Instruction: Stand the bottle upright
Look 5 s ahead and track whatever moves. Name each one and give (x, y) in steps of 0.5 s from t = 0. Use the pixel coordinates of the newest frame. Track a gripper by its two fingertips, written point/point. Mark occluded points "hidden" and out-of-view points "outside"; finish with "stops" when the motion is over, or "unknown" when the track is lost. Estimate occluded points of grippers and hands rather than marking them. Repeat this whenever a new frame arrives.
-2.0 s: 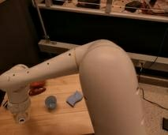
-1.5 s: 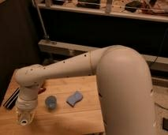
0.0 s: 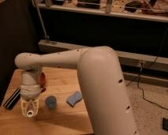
clear plastic bottle with white cap: (30, 105) (29, 106) (28, 106) (27, 106) (21, 106) (18, 107) (16, 109) (16, 109) (15, 109) (15, 108) (17, 106)
robot's right gripper: (29, 116)/(34, 115) (28, 118)/(32, 118) (28, 118)/(33, 117) (26, 118)/(30, 117) (17, 117)/(21, 117) (13, 117)/(17, 117) (15, 119)/(19, 119) (15, 120)/(19, 120) (15, 120)/(19, 120) (11, 119)/(15, 120) (13, 116)/(16, 117)

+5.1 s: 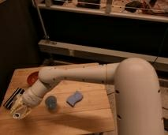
clear plastic bottle with white cap: (18, 106) (22, 104) (26, 102) (27, 100) (30, 97) (33, 95) (36, 94) (35, 91) (35, 89) (38, 88) (40, 86)
robot's right gripper: (14, 116)/(17, 117) (16, 114)/(20, 116) (19, 111)/(22, 114) (20, 107)/(22, 110) (23, 103)/(25, 105) (26, 100)/(28, 103) (28, 98)/(30, 100) (25, 93)/(26, 96) (25, 90)/(27, 93) (29, 89)/(31, 93) (32, 88)/(34, 91)

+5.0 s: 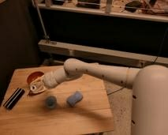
clear plastic bottle with white cap: (40, 86) (41, 86) (42, 87) (42, 88) (42, 89) (42, 91) (39, 94) (40, 92) (42, 89) (43, 87) (45, 87)
robot's right gripper: (32, 88)/(34, 91) (34, 86)/(35, 89) (35, 87)/(36, 90) (35, 89)/(37, 92) (35, 89)/(36, 92) (35, 93)/(36, 96) (30, 96)/(32, 99) (32, 92)/(33, 95) (34, 87)/(34, 90) (36, 83)/(36, 86) (38, 81)/(38, 84)

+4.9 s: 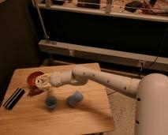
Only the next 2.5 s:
clear plastic bottle with white cap: (44, 87) (48, 86) (50, 86) (50, 86) (50, 86) (48, 85)
robot's right gripper: (38, 82)/(38, 85) (41, 80)/(41, 83) (44, 80)/(44, 83) (44, 79)/(44, 83) (44, 80)/(43, 83) (42, 78)/(41, 81)

